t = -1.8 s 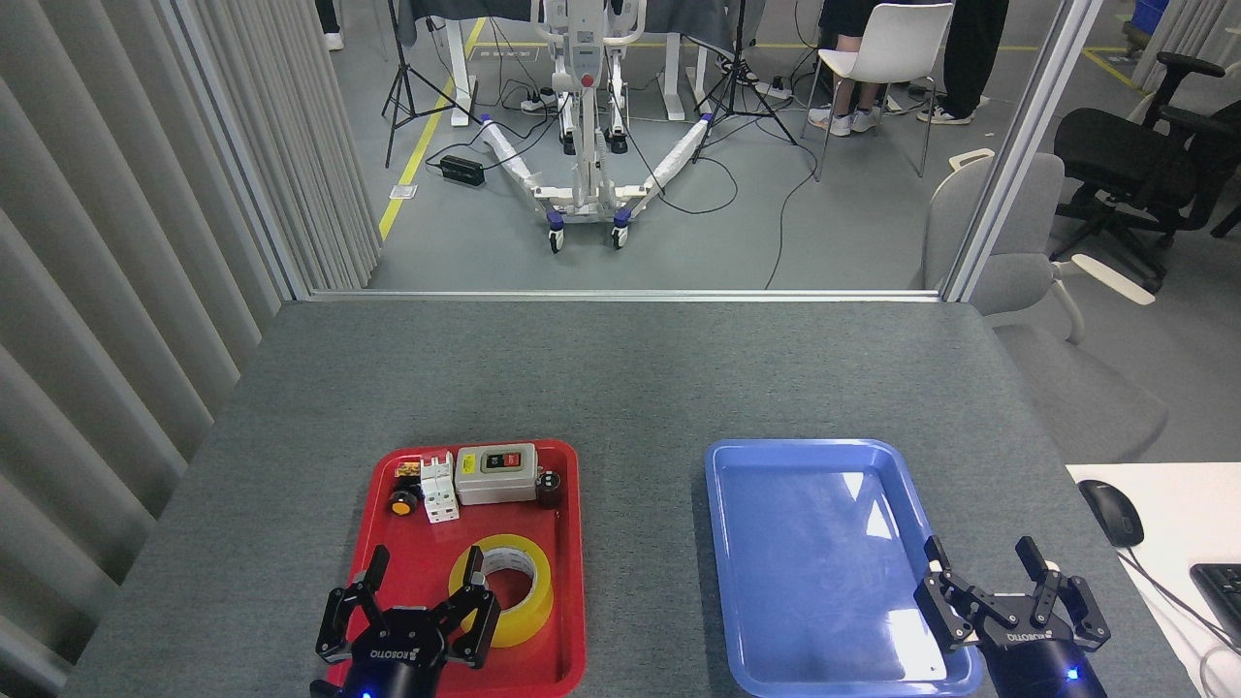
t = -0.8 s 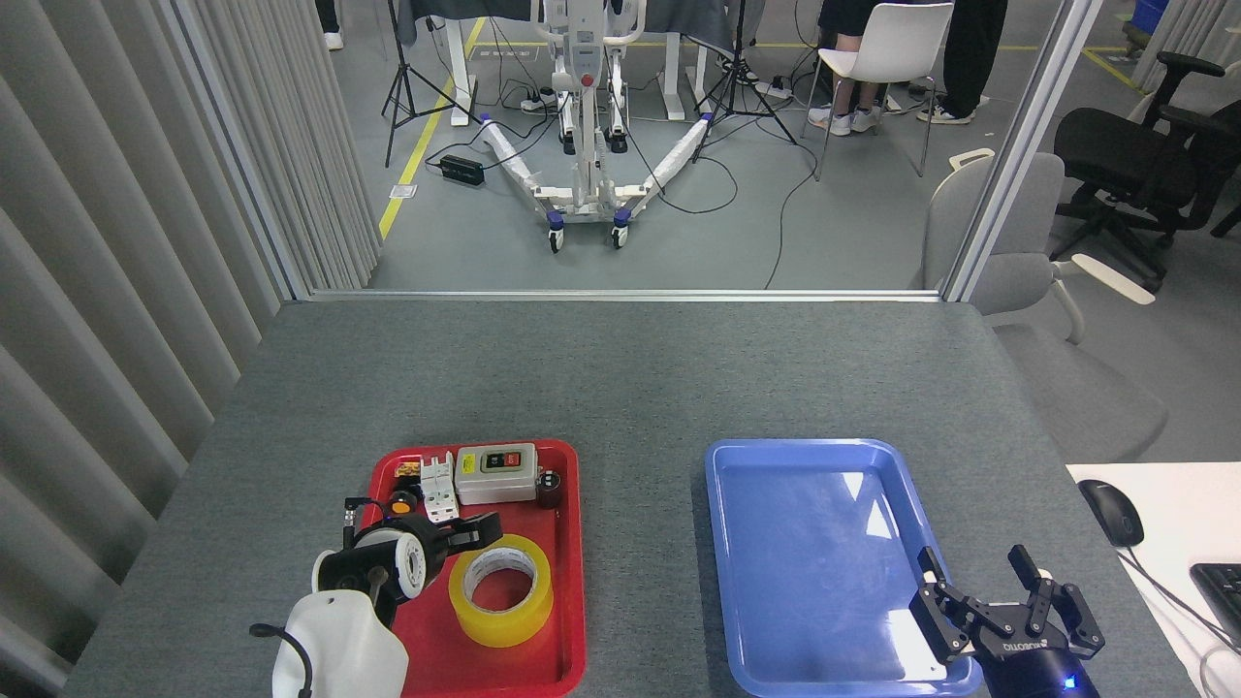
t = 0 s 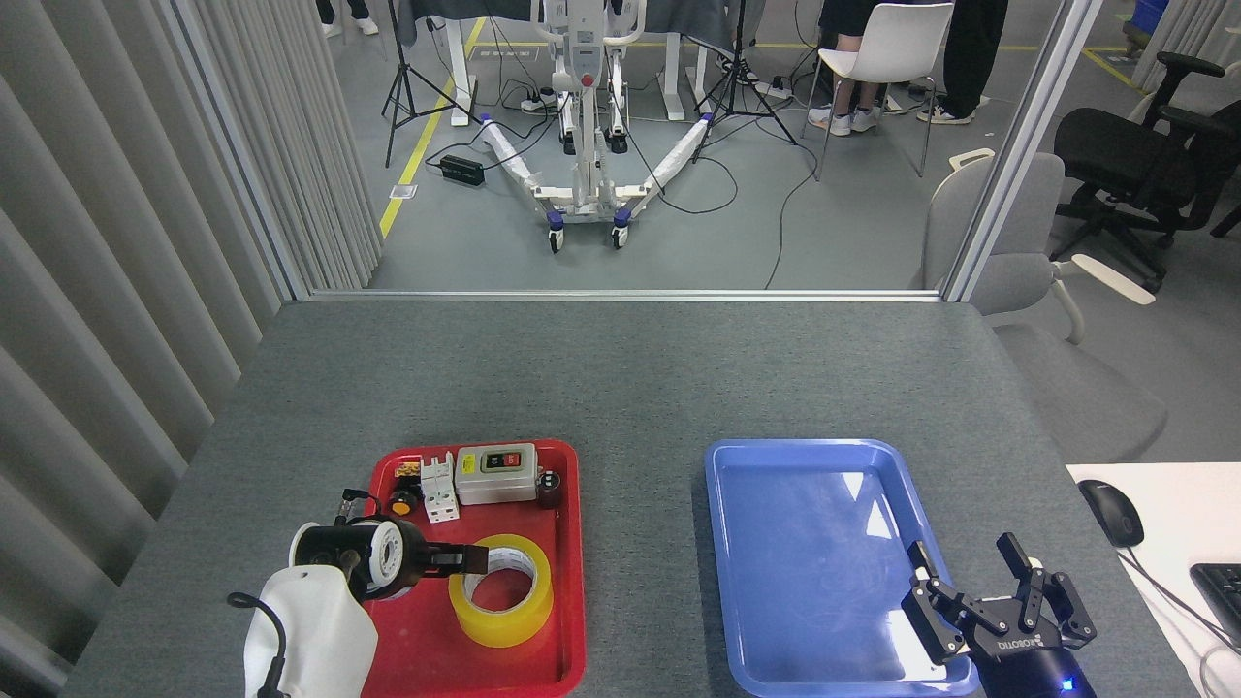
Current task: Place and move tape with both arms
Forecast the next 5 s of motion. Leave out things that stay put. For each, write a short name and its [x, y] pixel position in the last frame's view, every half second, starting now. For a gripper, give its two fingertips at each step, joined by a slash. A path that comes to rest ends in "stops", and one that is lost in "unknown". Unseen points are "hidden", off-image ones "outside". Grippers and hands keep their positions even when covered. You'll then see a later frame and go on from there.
yellow tape roll: [500, 589] [501, 589] [499, 589] [492, 570] [499, 517] [583, 534] [683, 630] [710, 655] [702, 650] [697, 645] [692, 637]
robot's left gripper: [395, 558]/[470, 555] [414, 583]/[488, 583] [411, 583]/[477, 585] [431, 584]/[444, 585] [477, 513]/[477, 513] [600, 535]/[600, 535] [729, 669]/[729, 669] [743, 676]/[743, 676] [733, 669]/[733, 669] [729, 665]/[729, 665] [727, 655]/[727, 655]
robot's right gripper: [1004, 536]/[918, 545] [1018, 543]/[929, 546] [1019, 549]/[932, 551] [1015, 549]/[928, 549] [994, 541]/[910, 549] [936, 531]/[864, 560] [834, 564]/[794, 648] [822, 565]/[799, 667] [754, 546]/[728, 643] [719, 529]/[690, 623] [690, 528]/[664, 605]

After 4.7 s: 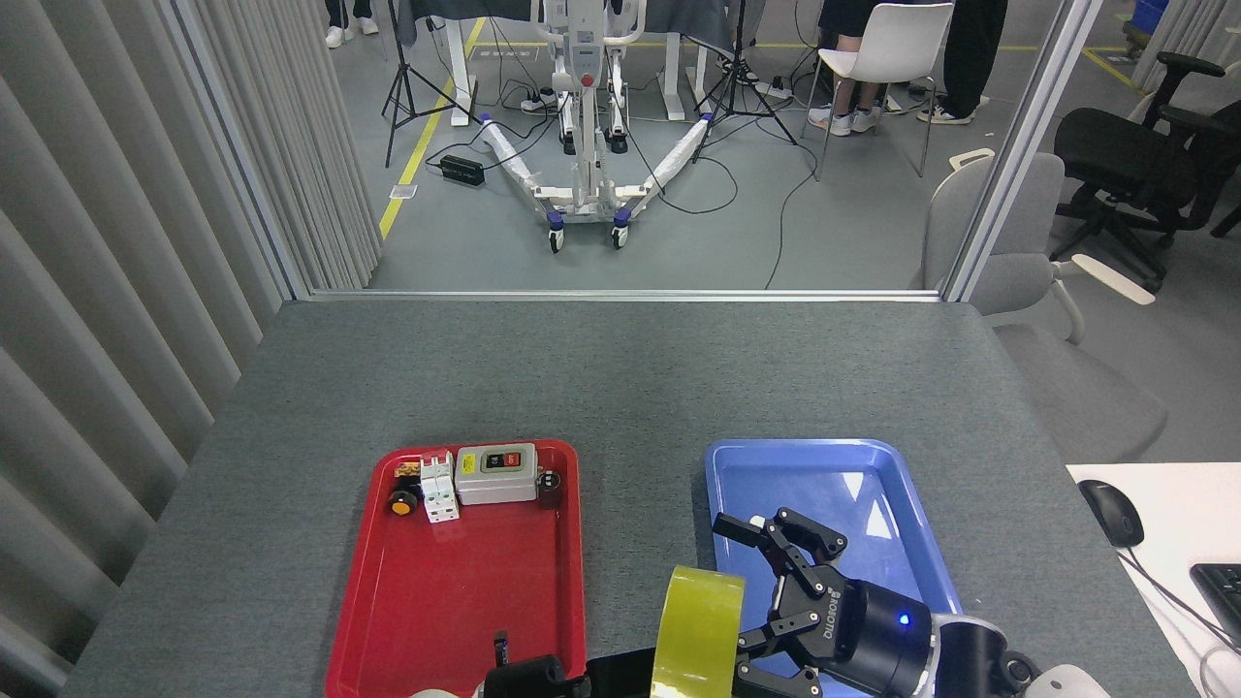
yellow tape roll: [696, 644] [689, 633] [681, 628] [675, 630] [669, 640] [668, 647] [676, 642] [772, 585] [869, 516] [869, 504] [847, 518]
robot's left gripper: [729, 664]/[729, 664] [722, 652]/[722, 652] [711, 646]/[711, 646] [706, 640]/[706, 640] [686, 652]/[685, 626] [680, 639]/[677, 614] [641, 605]/[634, 575] [551, 523]/[551, 513] [453, 506]/[521, 493] [404, 507]/[487, 498] [395, 547]/[481, 548]
robot's right gripper: [711, 525]/[682, 615] [672, 537]/[650, 602] [650, 559]/[639, 596] [645, 566]/[636, 595] [640, 569]/[631, 598] [640, 576]/[631, 605] [644, 577]/[636, 605] [740, 506]/[731, 527] [905, 467]/[888, 472] [903, 505]/[887, 503] [880, 534]/[861, 530]

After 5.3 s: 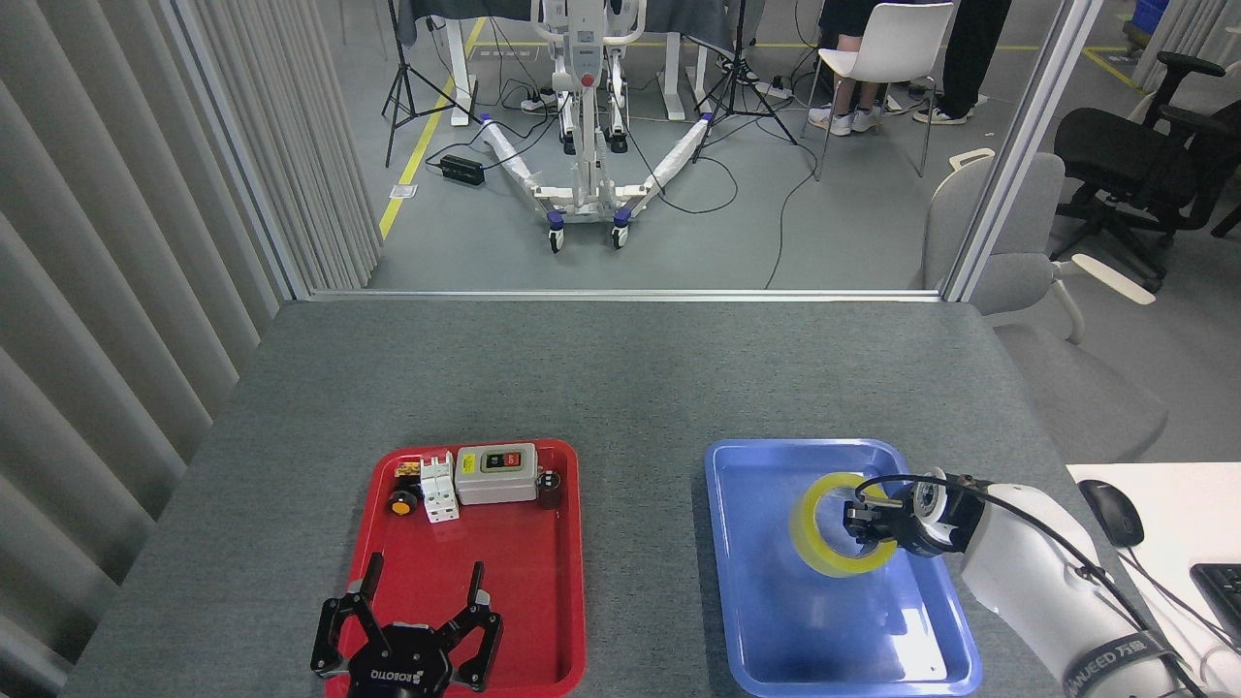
robot's left gripper: [378, 550]/[472, 556] [385, 560]/[477, 574] [386, 563]/[478, 576] [393, 564]/[484, 578] [394, 580]/[482, 585] [361, 577]/[450, 571] [360, 576]/[450, 569] [356, 550]/[443, 542] [361, 547]/[447, 539] [369, 534]/[454, 526] [370, 516]/[454, 507]
robot's right gripper: [885, 542]/[857, 536] [890, 543]/[854, 535] [895, 541]/[853, 532] [915, 491]/[862, 485] [973, 409]/[899, 411] [1002, 444]/[915, 454] [1030, 530]/[934, 537] [1056, 544]/[956, 548] stops

